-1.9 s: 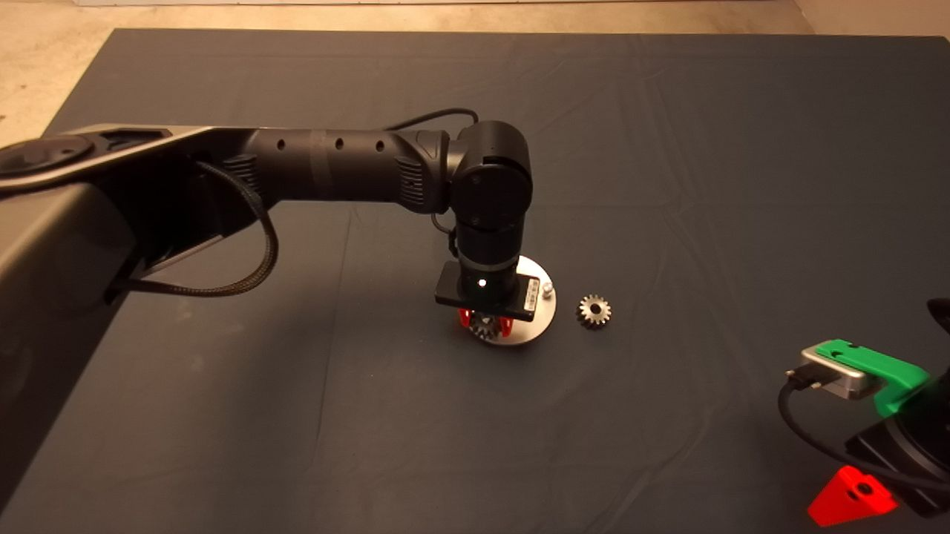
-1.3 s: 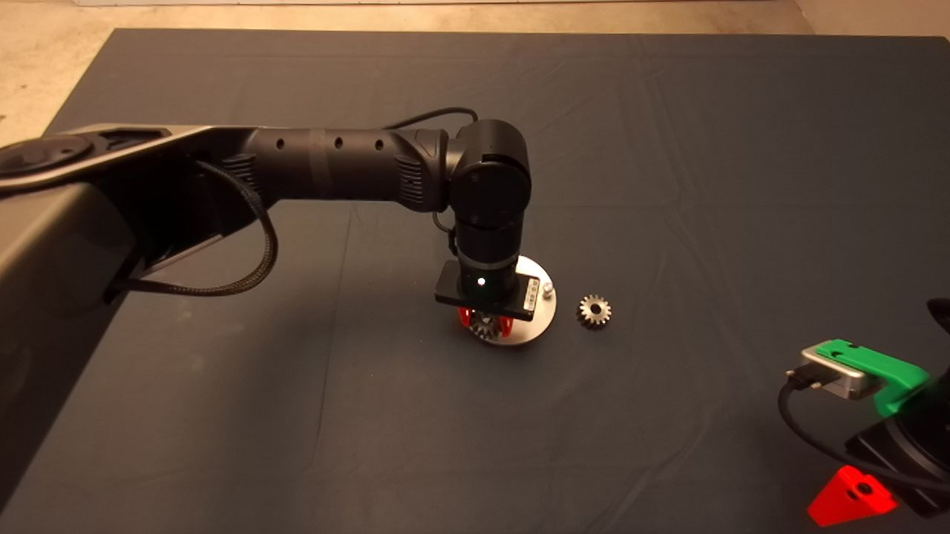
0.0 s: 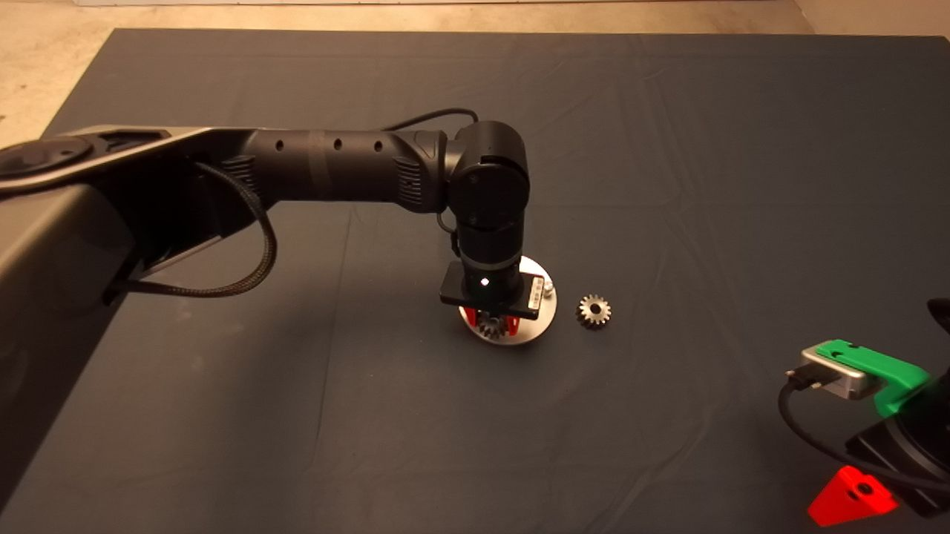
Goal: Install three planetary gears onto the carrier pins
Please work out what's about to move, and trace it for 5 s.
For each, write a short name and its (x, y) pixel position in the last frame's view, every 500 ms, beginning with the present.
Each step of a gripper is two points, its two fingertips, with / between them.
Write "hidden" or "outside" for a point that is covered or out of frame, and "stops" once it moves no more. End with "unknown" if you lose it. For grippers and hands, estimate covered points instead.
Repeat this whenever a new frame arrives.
robot's left gripper: (486, 323)/(511, 327) (481, 324)/(512, 328) (412, 315)/(452, 320) (282, 382)/(332, 389) (178, 442)/(245, 449) (156, 466)/(227, 473) (154, 472)/(225, 479) (153, 476)/(224, 484) stops
robot's right gripper: (824, 515)/(896, 477) (824, 515)/(896, 477) (824, 515)/(896, 477) (768, 423)/(826, 391) (659, 335)/(701, 303) (647, 328)/(676, 287) (637, 322)/(658, 270) (621, 322)/(639, 265) (607, 334)/(623, 281) (603, 337)/(619, 292) (597, 334)/(610, 296)

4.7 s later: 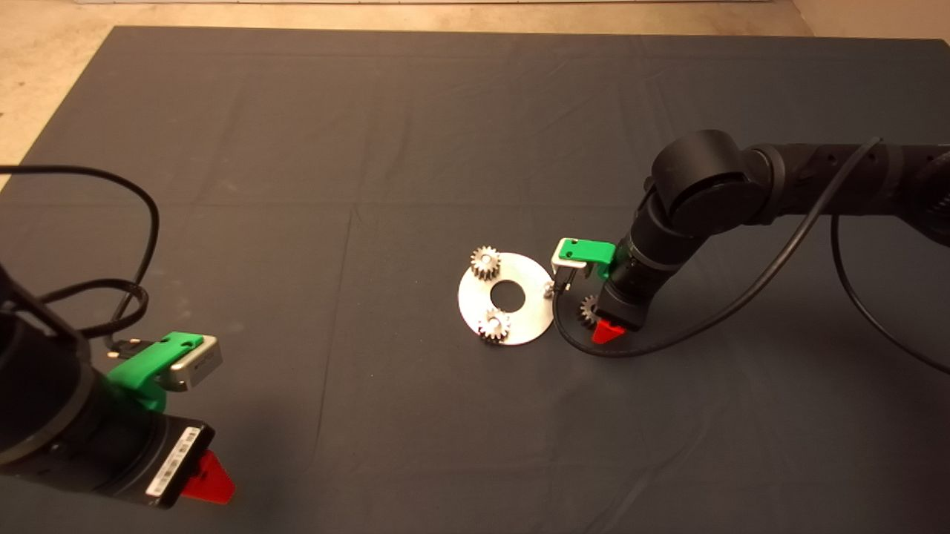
small steel gear: (594, 310) (594, 310) (594, 310) (594, 310) (594, 310) (592, 311) (592, 311) (589, 299) (582, 287) (574, 287) (568, 286)
robot's right gripper: (601, 335)/(615, 293) (593, 334)/(606, 299) (588, 327)/(600, 298) (588, 321)/(597, 298) (586, 320)/(594, 299) (586, 320)/(594, 299) (586, 319)/(594, 300) (587, 312)/(594, 293) (582, 291)/(590, 271) (577, 292)/(585, 272) (571, 291)/(579, 272)

